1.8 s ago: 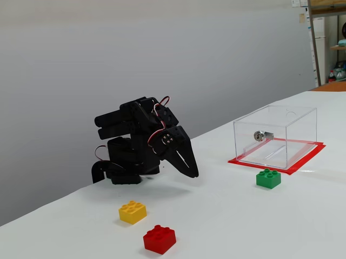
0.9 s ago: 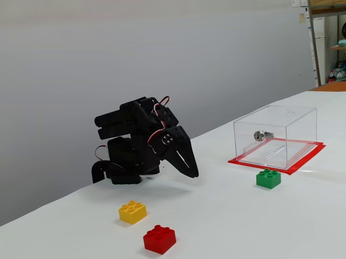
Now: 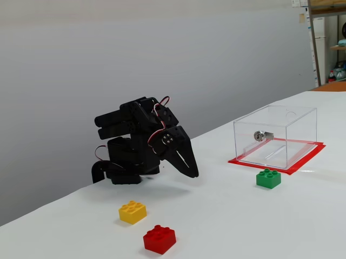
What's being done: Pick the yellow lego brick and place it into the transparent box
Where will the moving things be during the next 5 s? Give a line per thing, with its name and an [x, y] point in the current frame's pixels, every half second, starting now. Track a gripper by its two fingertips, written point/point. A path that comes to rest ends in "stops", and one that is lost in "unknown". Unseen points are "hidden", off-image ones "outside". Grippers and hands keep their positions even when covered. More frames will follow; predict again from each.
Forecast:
gripper: [194, 180]/[194, 180] [194, 180]/[194, 180] [196, 172]/[196, 172] [193, 143]/[193, 143] [166, 136]/[166, 136] [139, 165]/[139, 165] [121, 180]/[121, 180] [117, 192]/[116, 192] [121, 197]/[112, 196] [123, 196]/[105, 193] [125, 200]/[104, 199]

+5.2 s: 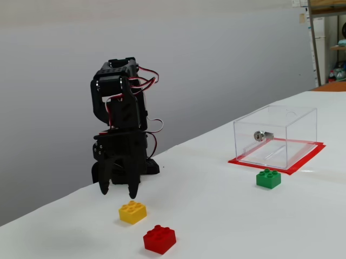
yellow lego brick: [132, 213] [132, 213] [132, 213] [133, 213] [136, 208] [157, 175] [212, 112] [237, 95] [256, 84] [265, 92] [266, 115]
gripper: [129, 200]/[107, 199] [134, 207]/[112, 205] [136, 212]/[115, 210] [136, 218]/[116, 214] [137, 218]/[126, 216] [158, 179]/[146, 181] [227, 106]/[219, 113] [241, 90]/[238, 96] [263, 79]/[263, 83] [268, 90]/[269, 94] [268, 93]/[269, 97]

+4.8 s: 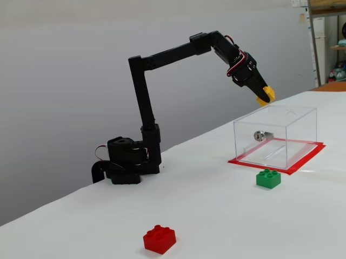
yellow lego brick: [265, 96] [268, 144] stops
gripper: [268, 93]/[269, 97] [269, 93]/[270, 101] [269, 93]/[270, 101] [270, 94]/[271, 98] [263, 83]/[263, 83] [229, 99]/[229, 99] [205, 140]/[205, 140] [193, 167]/[193, 167] [195, 178]/[195, 178] stops

